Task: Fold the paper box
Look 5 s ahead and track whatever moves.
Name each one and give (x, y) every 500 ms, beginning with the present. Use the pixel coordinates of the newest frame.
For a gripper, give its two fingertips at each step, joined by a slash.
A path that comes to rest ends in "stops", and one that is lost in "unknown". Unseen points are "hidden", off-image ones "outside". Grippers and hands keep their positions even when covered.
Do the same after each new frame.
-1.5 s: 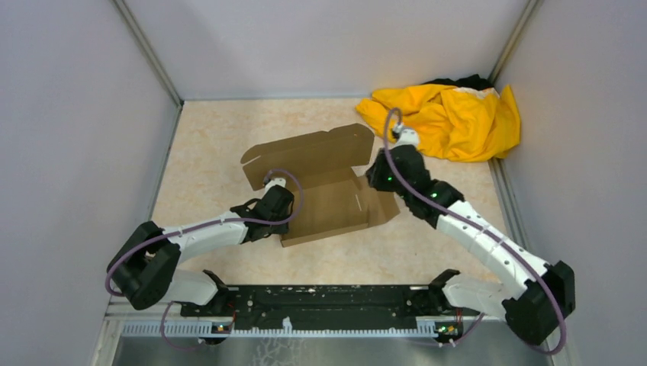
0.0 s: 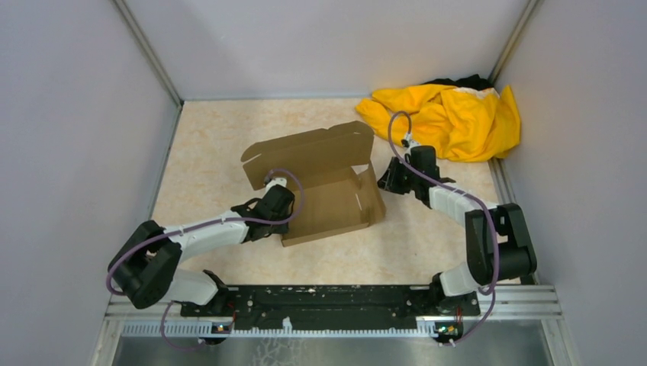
brown cardboard box: (314, 182) (312, 179) (310, 177) (313, 175) (322, 177) (329, 176) (333, 171) (333, 173) (333, 176) stops
robot's right gripper: (378, 184)/(381, 184) (367, 181)/(370, 181) (363, 186)/(366, 186) (365, 183)/(374, 182) (360, 169)/(371, 167) (377, 143)/(377, 143) (385, 147)/(394, 146) (386, 151)/(393, 151) (398, 158)/(407, 159) (408, 181)/(415, 183) (397, 187)/(403, 188)

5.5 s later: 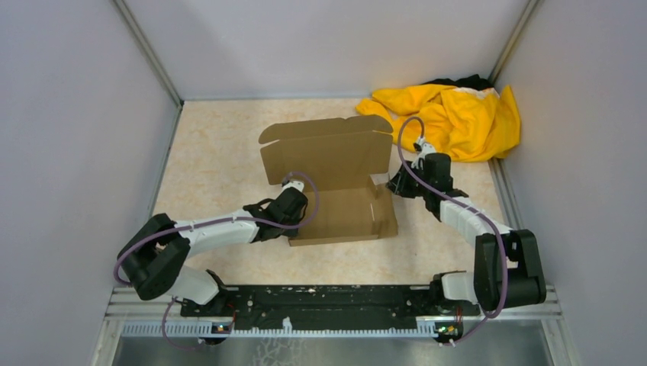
brown cardboard box: (330, 179) (330, 179) (330, 179) (329, 179) (340, 181) (340, 180) (342, 180) (347, 177) (348, 175) (349, 179) (349, 181)
robot's right gripper: (388, 184)/(391, 184) (387, 185)/(389, 186) (379, 185)/(381, 185) (363, 182)/(365, 182) (358, 195)/(364, 195) (356, 198)/(362, 197) (362, 196)/(367, 196) (368, 197)/(373, 197) (363, 197)/(367, 197) (351, 191)/(357, 190) (398, 165)/(405, 166)

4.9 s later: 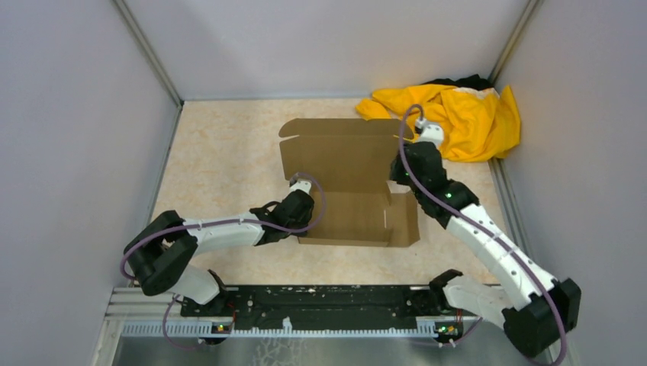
robot's right gripper: (393, 164)/(401, 165) (425, 210)/(431, 213) (418, 224)/(424, 228) (407, 218)/(412, 221) (400, 214)/(405, 216) (394, 208)/(400, 211) (390, 205)/(396, 207) (385, 205)/(393, 207) (383, 206)/(390, 208) stops

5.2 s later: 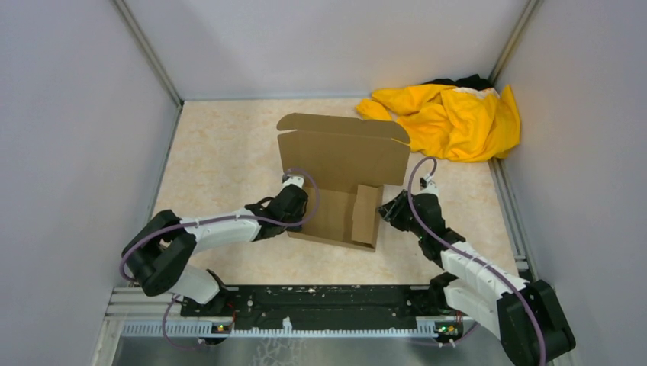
brown cardboard box: (341, 179) (337, 176) (331, 170) (329, 170) (330, 170) stops
robot's right gripper: (378, 208)/(384, 212) (375, 202)/(382, 208) (374, 192)/(382, 202) (371, 183)/(379, 194) (368, 189)/(377, 197) (369, 198)/(379, 202) (371, 205)/(378, 206) (381, 208)/(383, 208) (381, 205)/(383, 205) (377, 207)/(385, 205) (378, 200)/(386, 199)

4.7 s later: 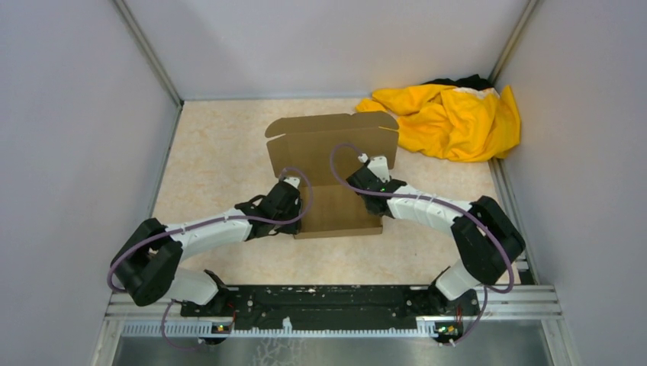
robot's right gripper: (380, 204)/(388, 203) (376, 202)/(384, 200) (375, 197)/(378, 196) (378, 195)/(379, 194) (377, 195)/(382, 194) (375, 183)/(385, 182) (372, 188)/(378, 187) (375, 186)/(378, 186) (374, 189)/(384, 187) (378, 200)/(385, 199) (381, 200)/(381, 200)

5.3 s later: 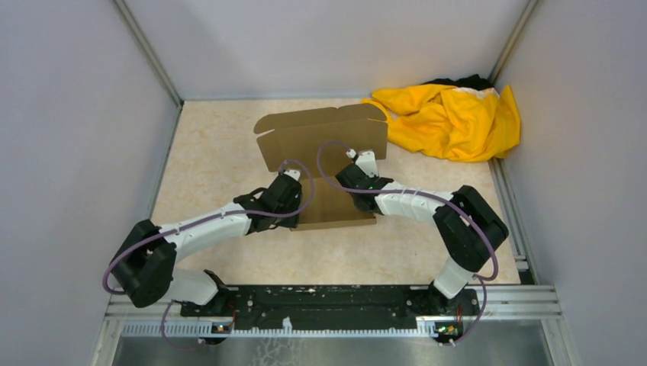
brown cardboard box: (322, 166) (304, 164) (308, 163) (307, 174) (303, 170) (304, 172) (304, 173) (305, 174) (306, 177) (307, 174) (311, 171)
robot's left gripper: (288, 217)/(298, 219) (270, 218)/(284, 221) (263, 203)/(279, 205) (266, 209)/(281, 211) (268, 214)/(279, 215) (260, 211)/(271, 210) (260, 210)/(271, 210) (260, 209)/(271, 209) (261, 209)/(271, 208) (262, 208)/(272, 207) (271, 209)/(281, 209)
robot's right gripper: (374, 195)/(374, 195) (352, 194)/(353, 193) (341, 185)/(359, 183) (369, 150)/(386, 152) (367, 128)/(384, 131) (350, 140)/(368, 139) (350, 140)/(367, 139) (353, 138)/(364, 137) (362, 154)/(374, 153) (383, 170)/(395, 170) (395, 164)/(408, 164)

